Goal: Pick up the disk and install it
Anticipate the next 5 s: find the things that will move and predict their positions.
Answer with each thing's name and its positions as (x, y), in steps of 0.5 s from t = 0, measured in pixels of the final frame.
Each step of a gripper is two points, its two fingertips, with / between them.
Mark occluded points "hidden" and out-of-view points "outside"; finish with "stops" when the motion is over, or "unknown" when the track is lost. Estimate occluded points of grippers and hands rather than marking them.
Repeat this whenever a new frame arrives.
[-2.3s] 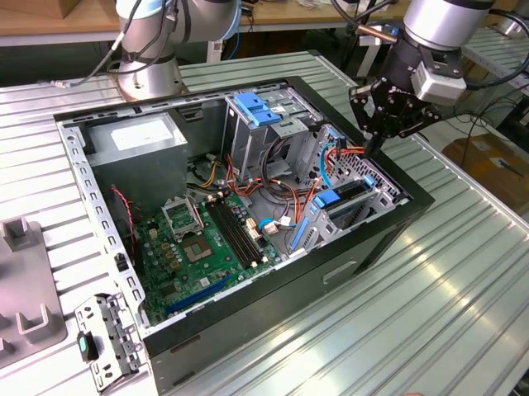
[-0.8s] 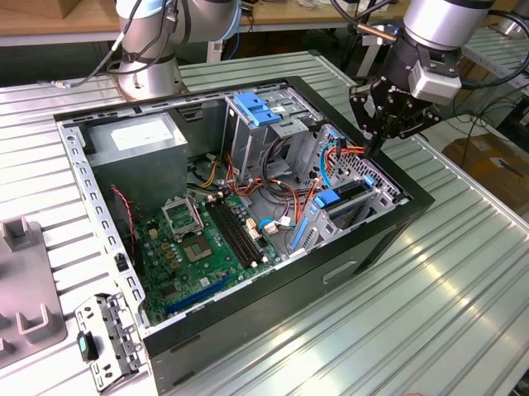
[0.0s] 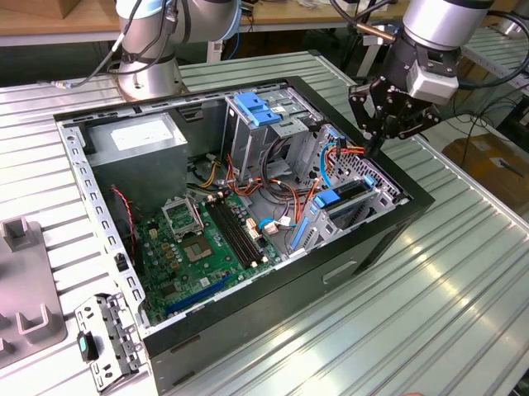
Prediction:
gripper: (369, 147)/(373, 148) (366, 149)/(370, 150) (366, 149)/(371, 151) (367, 150)/(371, 152) (367, 151)/(371, 152) (364, 152)/(368, 154) (364, 153)/(368, 155) (362, 154)/(366, 156) (361, 155)/(365, 157) stops

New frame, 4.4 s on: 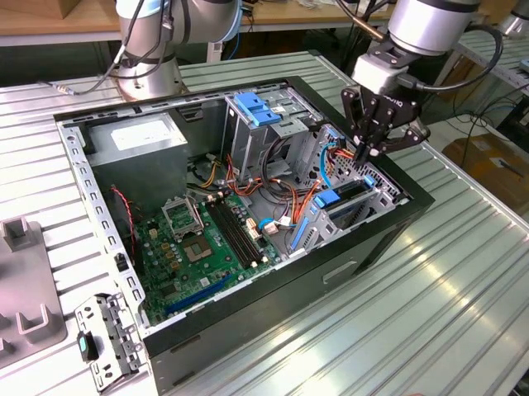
multicolored SATA power cable: (338, 158) (338, 158) (337, 163) (336, 167) stops
gripper: (361, 156)/(364, 159) (360, 158)/(364, 161) (355, 163)/(358, 165) (356, 174)/(359, 177) (355, 175)/(358, 178) (354, 176)/(357, 179) (354, 177)/(357, 180) (354, 177)/(357, 180) (354, 172)/(361, 178) (356, 170)/(362, 176) (359, 173)/(359, 173)

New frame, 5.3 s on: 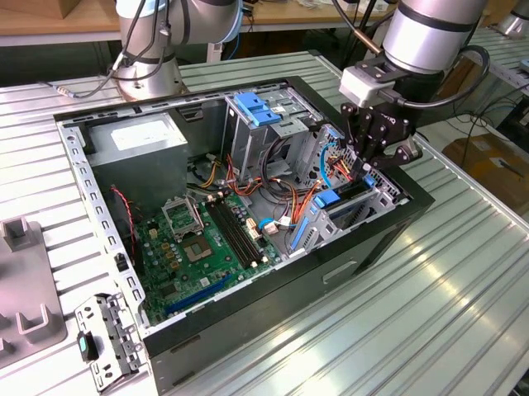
gripper: (359, 173)/(359, 173) (359, 173)/(359, 173) (359, 172)/(359, 173) (350, 176)/(351, 176) (346, 177)/(347, 177) (355, 161)/(355, 161) (354, 156)/(354, 156) (345, 147)/(346, 148) (340, 140)/(341, 140) (335, 132)/(336, 132) (335, 128)/(336, 128)

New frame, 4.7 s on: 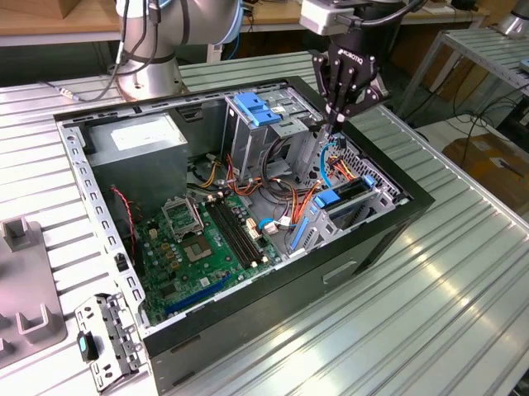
gripper: (334, 129)/(335, 130) (335, 127)/(335, 127) (337, 130)/(338, 130) (343, 134)/(343, 134) (345, 138)/(346, 138) (343, 138)/(350, 141) (342, 138)/(349, 142) (341, 138)/(347, 142) stops

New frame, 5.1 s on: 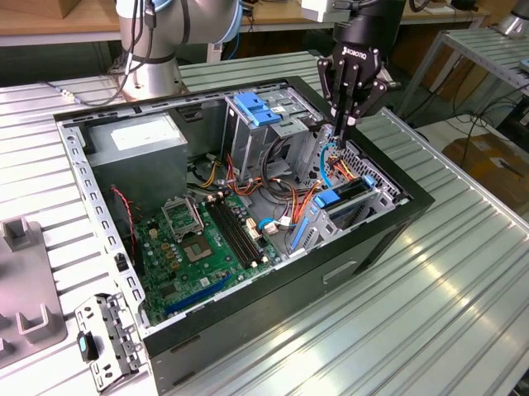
gripper: (340, 133)/(347, 137) (340, 133)/(347, 137) (341, 133)/(347, 137) (339, 138)/(345, 141) (340, 141)/(346, 145) (341, 145)/(347, 149) (340, 150)/(346, 154) (342, 152)/(345, 153) (341, 153)/(343, 155) (338, 155)/(340, 157) (337, 158)/(339, 160)

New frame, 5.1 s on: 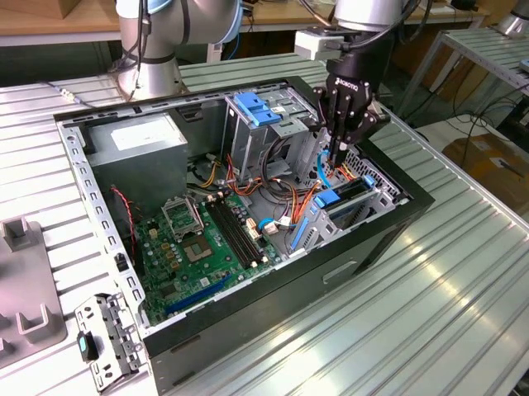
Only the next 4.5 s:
gripper: (337, 159)/(340, 161) (340, 162)/(342, 164) (339, 163)/(342, 165) (335, 165)/(338, 167) (336, 167)/(339, 170) (339, 171)/(342, 173) (341, 172)/(344, 174) (343, 174)/(345, 176) (345, 176)/(348, 179) (347, 177)/(350, 180)

